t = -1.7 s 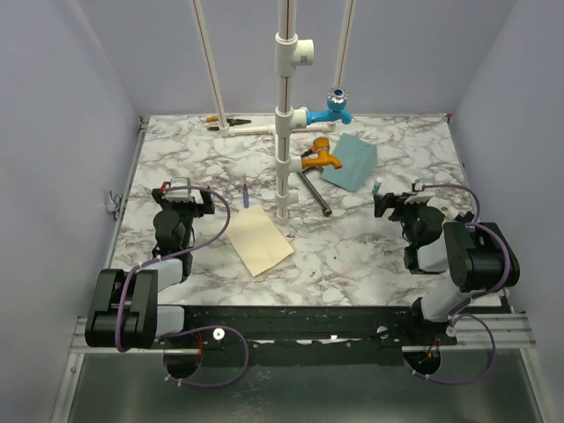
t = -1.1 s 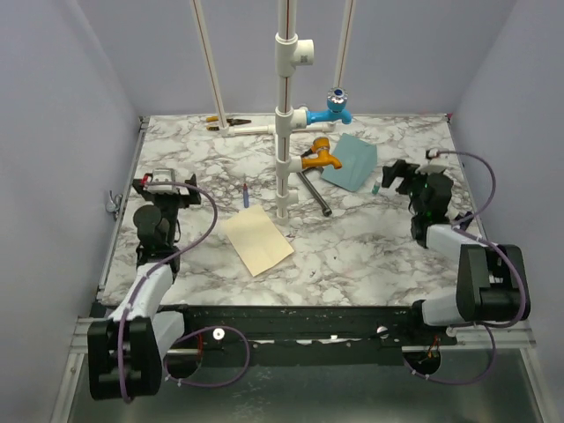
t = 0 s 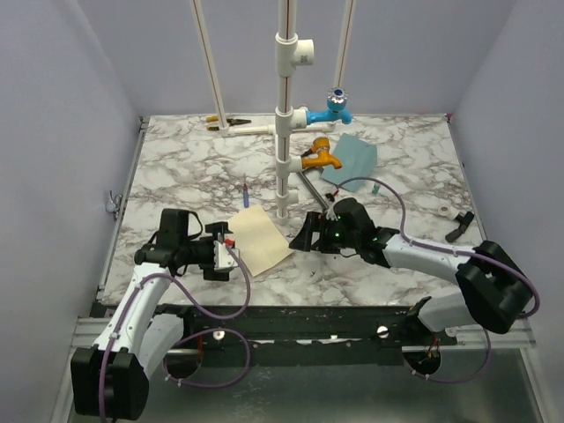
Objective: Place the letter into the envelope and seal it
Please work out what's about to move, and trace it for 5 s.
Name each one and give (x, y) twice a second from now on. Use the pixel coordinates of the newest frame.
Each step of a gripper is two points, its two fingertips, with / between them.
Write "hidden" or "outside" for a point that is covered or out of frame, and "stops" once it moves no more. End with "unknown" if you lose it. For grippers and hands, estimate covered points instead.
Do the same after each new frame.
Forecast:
cream paper letter: (259, 240) (258, 240) (263, 251) (269, 259) (273, 259) (277, 256) (273, 269) (273, 271) (272, 271) (272, 271) (255, 275)
robot's left gripper: (233, 234)/(234, 266) (238, 239)/(236, 271) (249, 253)/(244, 286) (264, 263)/(255, 296) (268, 256)/(265, 284) (269, 259)/(269, 259) (269, 263)/(269, 263) (261, 261)/(261, 262) (256, 260)/(256, 260) (256, 262)/(256, 262) (253, 258)/(253, 260)
robot's right gripper: (291, 245)/(311, 247) (280, 246)/(290, 248) (289, 261)/(289, 261) (296, 267)/(296, 267) (298, 256)/(298, 256) (287, 241)/(299, 247) (308, 274)/(321, 258) (294, 312)/(299, 280) (302, 305)/(297, 276) (296, 297)/(291, 280) (279, 293)/(280, 293)

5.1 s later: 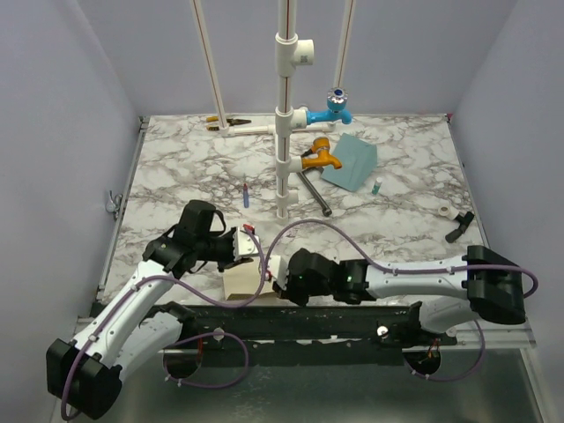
cream paper letter: (250, 276) (253, 273) (256, 271) (258, 268) (259, 267) (265, 263) (276, 251) (291, 229) (304, 207) (297, 206) (290, 208)
robot's left gripper: (253, 253)/(254, 260) (251, 250)/(252, 269) (250, 255)/(243, 287) (253, 265)/(244, 291) (257, 262)/(248, 285) (260, 258)/(254, 278) (249, 232)/(253, 265) (249, 218)/(260, 254) (242, 220)/(252, 258) (261, 211)/(267, 236) (267, 217)/(270, 230)
robot's right gripper: (279, 294)/(279, 294) (276, 288)/(276, 288) (274, 283)/(275, 282) (272, 276)/(287, 271) (268, 268)/(280, 264) (270, 276)/(272, 275) (278, 268)/(278, 268) (291, 244)/(291, 244) (298, 215)/(298, 215) (289, 217)/(289, 217) (282, 220)/(282, 220)

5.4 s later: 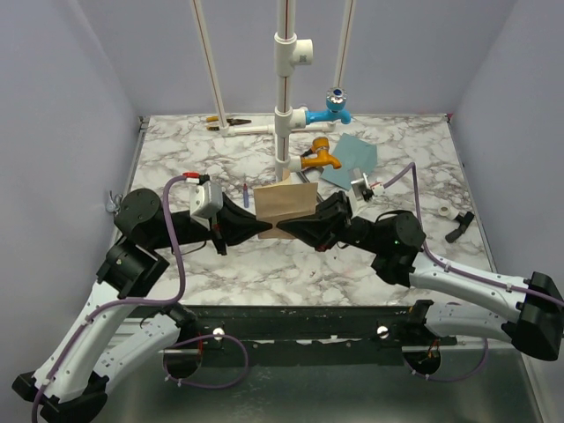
cream paper letter: (285, 211) (284, 226) (281, 236) (279, 242) (278, 246) (284, 246) (288, 235) (289, 240) (293, 265) (291, 268) (289, 270)
robot's left gripper: (272, 224)/(272, 224) (271, 242)/(271, 242) (271, 242)/(271, 247) (270, 241)/(270, 242) (271, 251)/(271, 251) (262, 264)/(262, 264) (262, 257)/(262, 257) (257, 244)/(257, 245) (255, 243)/(255, 244) (253, 245)/(253, 246) (255, 257)/(250, 273)
robot's right gripper: (277, 221)/(277, 221) (279, 236)/(279, 236) (279, 241)/(279, 241) (278, 251)/(278, 251) (278, 254)/(278, 254) (292, 254)/(292, 254) (299, 245)/(299, 245) (307, 251)/(307, 251) (294, 280)/(298, 262) (279, 298)/(289, 265) (295, 257)/(317, 249)

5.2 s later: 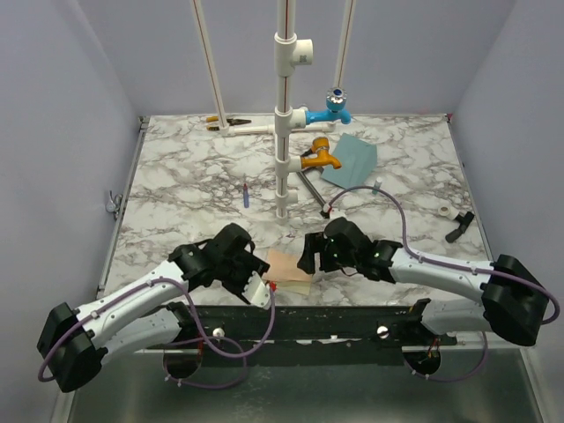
cream paper letter: (288, 271) (288, 271) (287, 271) (284, 269) (284, 260) (284, 257) (284, 259) (284, 258) (282, 251) (278, 249) (276, 259)
robot's left gripper: (260, 266)/(250, 284) (264, 279)/(251, 295) (271, 281)/(261, 291) (269, 283)/(269, 283) (269, 271)/(268, 271) (274, 265)/(274, 265) (272, 269)/(272, 269) (272, 268)/(272, 269) (278, 237)/(269, 263) (263, 228)/(267, 266) (270, 244)/(273, 277)
robot's right gripper: (299, 263)/(320, 259) (301, 270)/(320, 269) (299, 269)/(312, 270) (302, 271)/(309, 272) (304, 272)/(313, 253) (309, 291)/(311, 259) (305, 285)/(307, 254) (301, 271)/(301, 269) (292, 258)/(293, 258) (295, 264)/(295, 264) (292, 272)/(292, 272)

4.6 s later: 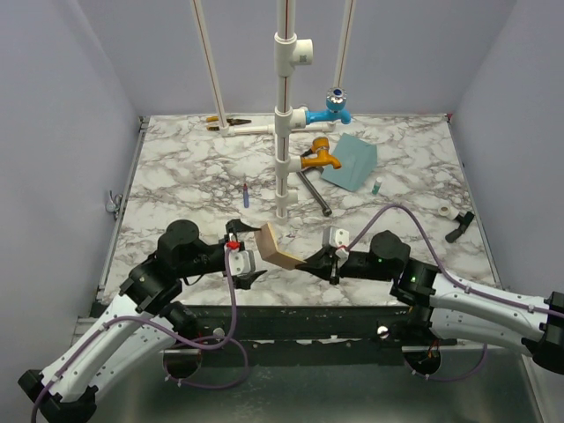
cream paper letter: (277, 249) (276, 263) (278, 247) (275, 248) (276, 256) (275, 261) (271, 260) (281, 267) (281, 256) (273, 255) (264, 254)
robot's left gripper: (262, 231)/(267, 269) (272, 247)/(275, 280) (248, 217)/(260, 255) (265, 238)/(270, 265) (270, 248)/(272, 264) (273, 263)/(273, 263) (276, 260)/(276, 260) (283, 274)/(283, 274) (283, 266)/(283, 266) (274, 261)/(274, 261) (265, 259)/(265, 259)
robot's right gripper: (295, 266)/(295, 266) (291, 271)/(291, 270) (297, 260)/(297, 260) (289, 260)/(289, 260) (285, 266)/(285, 266) (280, 264)/(280, 264) (280, 257)/(280, 256) (285, 262)/(285, 261) (284, 268)/(290, 252) (294, 256)/(311, 233) (337, 198)/(363, 194)

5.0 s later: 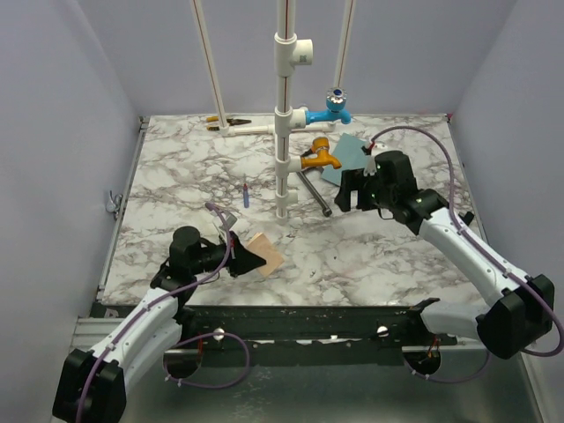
cream paper letter: (264, 254) (264, 254) (263, 253) (263, 252) (262, 252) (262, 252) (262, 252) (262, 252) (262, 256) (272, 267) (275, 268)
teal envelope: (351, 162) (351, 162) (351, 162) (351, 163) (373, 144) (383, 158) (343, 238) (313, 276) stops
robot's left gripper: (266, 259)/(266, 259) (265, 258)/(265, 258) (265, 258)/(265, 258) (264, 257)/(264, 257) (264, 256)/(264, 257) (263, 256)/(263, 256) (263, 256)/(263, 256) (263, 256)/(263, 256) (264, 259)/(264, 259) (272, 271)/(272, 271) (277, 275)/(277, 275)
robot's right gripper: (335, 200)/(361, 196) (372, 167)/(397, 173) (367, 154)/(386, 161) (368, 163)/(369, 163) (383, 134)/(383, 134) (403, 139)/(403, 139) (359, 216)/(359, 216) (324, 255)/(324, 255) (319, 247)/(331, 244) (294, 265)/(303, 244) (281, 267)/(284, 254)

